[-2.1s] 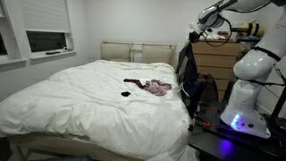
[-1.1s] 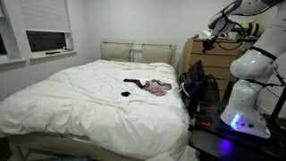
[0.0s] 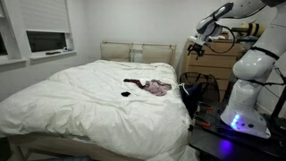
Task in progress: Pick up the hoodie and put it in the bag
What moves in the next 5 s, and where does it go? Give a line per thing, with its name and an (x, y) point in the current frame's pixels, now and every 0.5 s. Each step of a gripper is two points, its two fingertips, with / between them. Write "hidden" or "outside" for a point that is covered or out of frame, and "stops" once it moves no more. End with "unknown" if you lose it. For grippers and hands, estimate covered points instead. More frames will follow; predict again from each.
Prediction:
gripper: (196, 60)/(189, 55) (196, 72)/(187, 70) (205, 82)/(195, 82) (209, 85)/(198, 86) (206, 87)/(196, 87) (203, 89)/(192, 90) (204, 85)/(194, 86) (203, 84)/(193, 85) (202, 86)/(192, 86) (199, 84)/(190, 83) (199, 86)/(189, 86)

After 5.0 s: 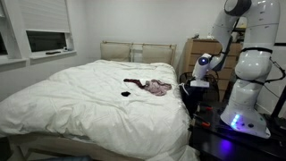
dark navy hoodie: (192, 98) (192, 98) (192, 98) (191, 97) (190, 95) (193, 88) (196, 84) (197, 87) (194, 108) stops
gripper: (199, 86)/(189, 86) (196, 86)/(189, 86) (192, 86)/(191, 86) (190, 86)/(190, 86) (191, 76)/(190, 75) (195, 64)/(195, 64) (200, 52)/(199, 52) (203, 52)/(202, 50) (204, 52)/(199, 47) (196, 57)/(190, 52) (195, 62)/(187, 58)

